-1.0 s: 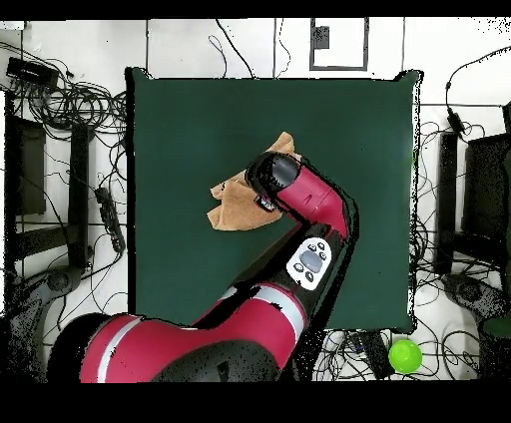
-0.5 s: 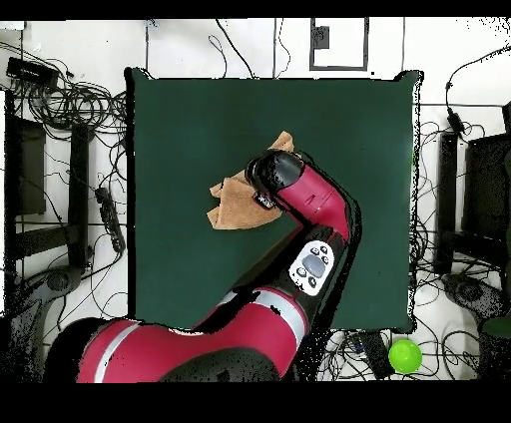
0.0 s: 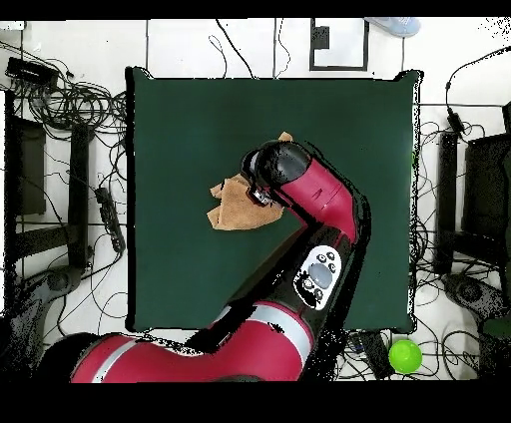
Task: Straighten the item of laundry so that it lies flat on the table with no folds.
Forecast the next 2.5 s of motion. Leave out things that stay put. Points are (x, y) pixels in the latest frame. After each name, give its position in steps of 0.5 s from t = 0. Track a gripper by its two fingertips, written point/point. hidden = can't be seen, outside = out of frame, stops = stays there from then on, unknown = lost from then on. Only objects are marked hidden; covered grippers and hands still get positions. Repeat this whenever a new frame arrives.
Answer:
gripper: (274, 187)/(264, 200) (272, 184)/(262, 196) (271, 180)/(261, 192) (272, 175)/(261, 185) (266, 170)/(254, 179) (261, 166)/(249, 175)

